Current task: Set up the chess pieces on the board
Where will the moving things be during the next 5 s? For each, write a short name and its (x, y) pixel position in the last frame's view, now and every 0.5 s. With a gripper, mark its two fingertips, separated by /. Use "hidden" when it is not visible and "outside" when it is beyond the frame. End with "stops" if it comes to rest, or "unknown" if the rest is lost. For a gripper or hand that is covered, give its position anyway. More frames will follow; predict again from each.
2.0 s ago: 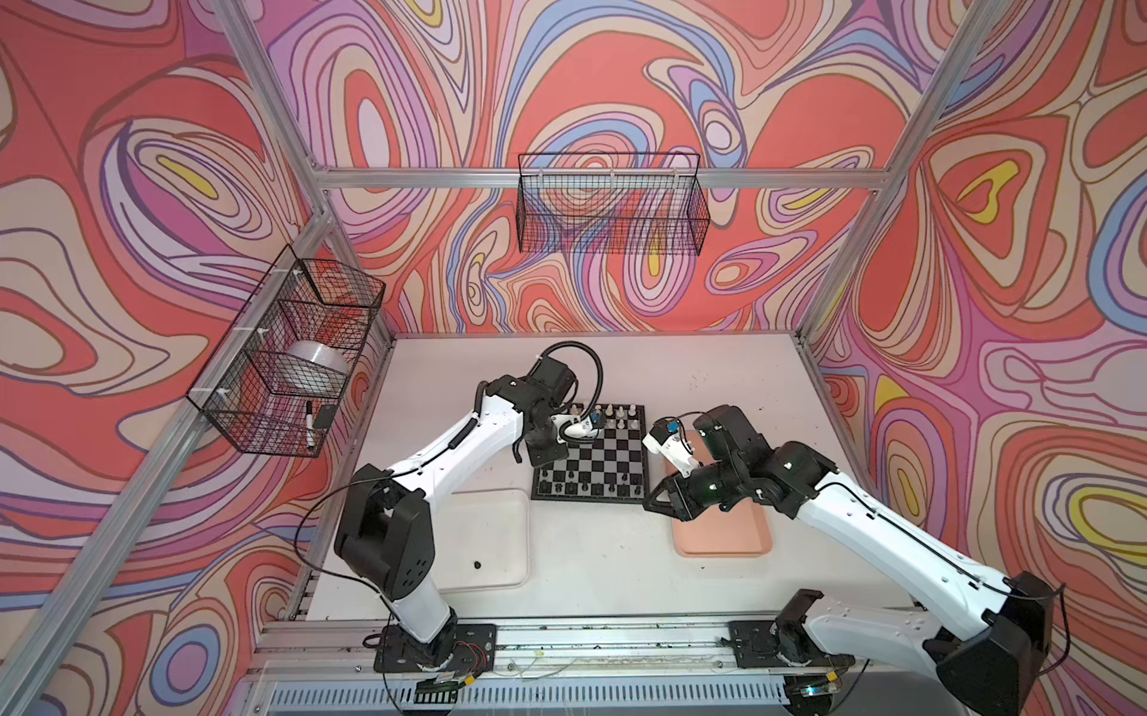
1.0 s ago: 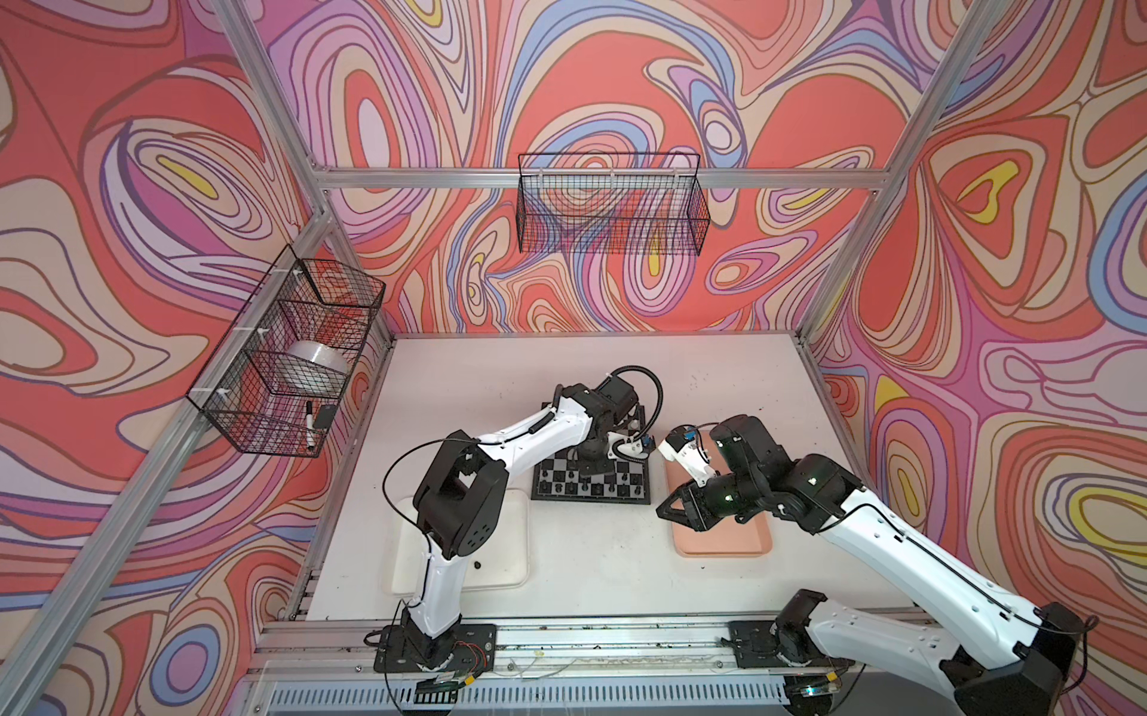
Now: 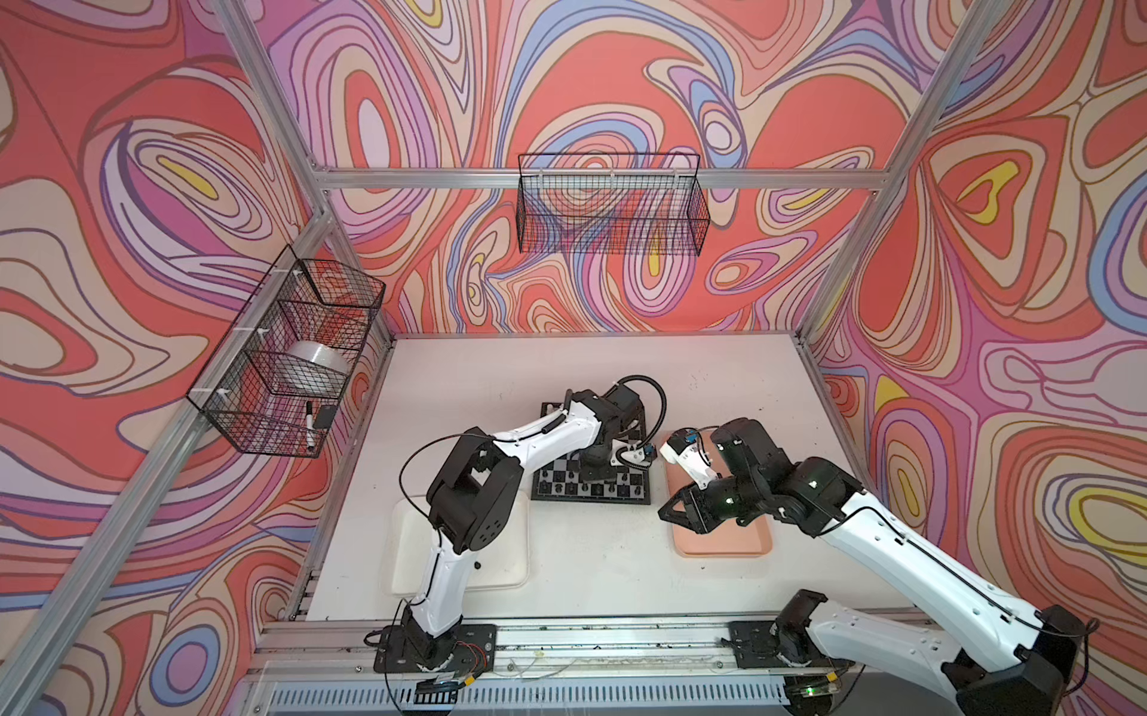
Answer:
robot's left gripper: (599, 473)/(599, 476) (598, 472)/(599, 477) (598, 471)/(599, 479) (600, 468)/(601, 477) (598, 469)/(599, 479) (599, 466)/(600, 477) (597, 466)/(598, 478) (591, 460)/(592, 474) (509, 475)/(515, 498) (471, 528)/(479, 558) (472, 540)/(480, 567)
robot's right gripper: (660, 515)/(664, 512) (660, 516)/(665, 513) (661, 516)/(665, 514) (661, 516)/(665, 514) (661, 516)/(665, 514) (661, 516)/(666, 513) (661, 516)/(666, 513) (666, 506)/(670, 503) (649, 508)/(653, 505) (636, 483)/(641, 481) (633, 484)/(638, 481)

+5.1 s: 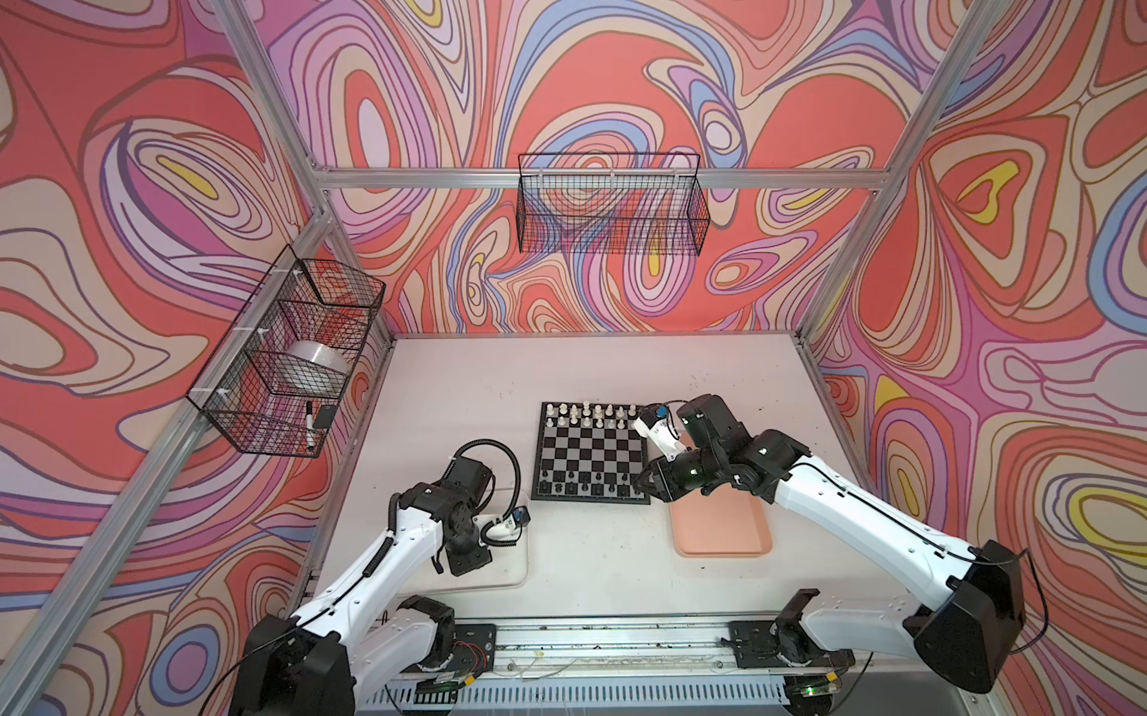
robot's left gripper: (473, 541)/(480, 566) (473, 551)/(478, 569) (474, 555)/(478, 569) (475, 556)/(478, 566) (474, 566)/(476, 575) (474, 566)/(476, 574) (476, 554)/(479, 565) (477, 557)/(479, 565) (477, 561)/(478, 564) (479, 544)/(480, 547) (496, 502)/(497, 505)

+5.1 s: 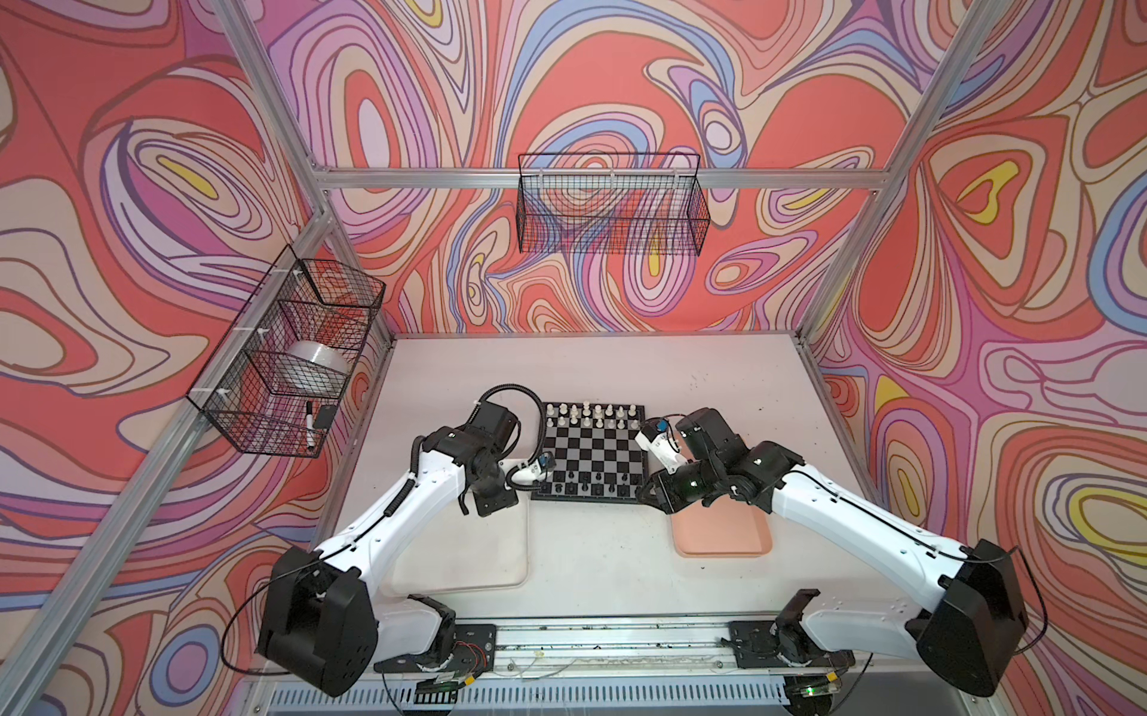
robot's left gripper: (505, 494)/(505, 497) (559, 462)/(559, 464) (598, 458)/(598, 461) (613, 464)/(613, 466) (612, 469)/(613, 471) stops
robot's right gripper: (637, 498)/(642, 496) (650, 501)/(655, 499) (668, 505)/(673, 502) (677, 507)/(682, 505) stops

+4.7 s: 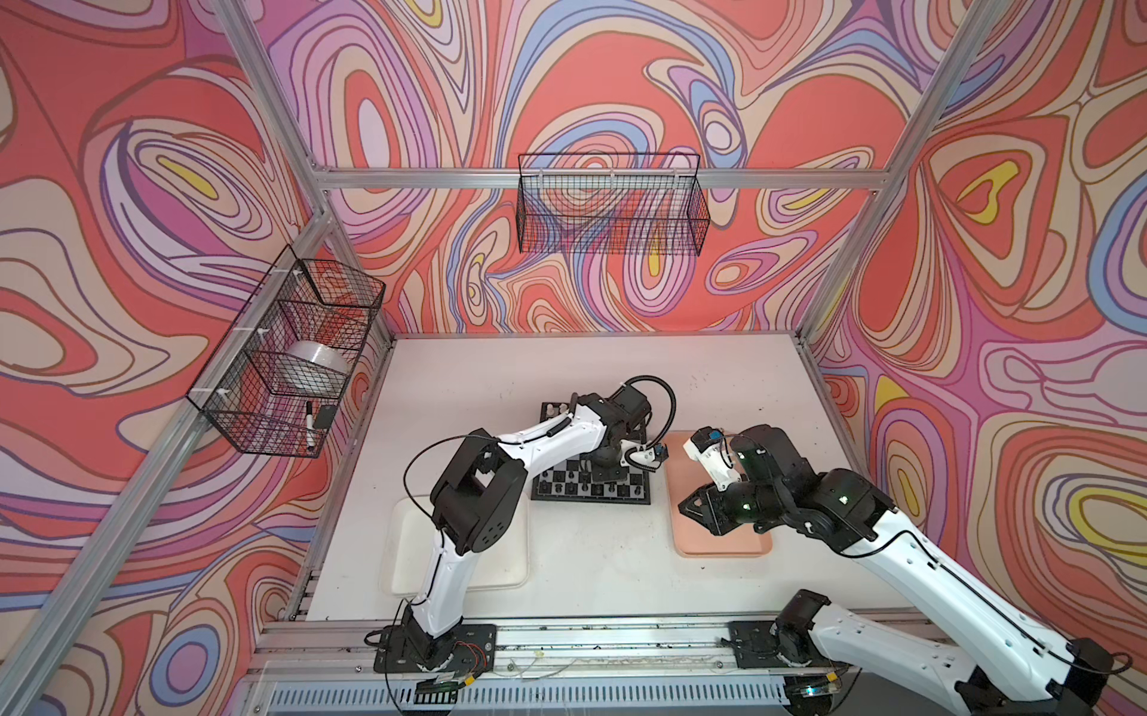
robot's left gripper: (612, 469)/(613, 479) (611, 469)/(612, 480) (613, 466)/(614, 477) (610, 467)/(612, 480) (613, 456)/(614, 470) (603, 413)/(609, 439) (548, 399)/(567, 431) (485, 401)/(518, 420) (455, 413)/(499, 422) (442, 414)/(487, 417) (440, 436)/(483, 436)
robot's right gripper: (680, 508)/(686, 506) (681, 508)/(687, 505) (694, 501)/(700, 498) (695, 495)/(701, 492) (694, 482)/(700, 478) (685, 442)/(711, 431) (700, 393)/(751, 390) (727, 388)/(777, 393) (751, 386)/(799, 397) (758, 383)/(805, 396) (749, 405)/(793, 416)

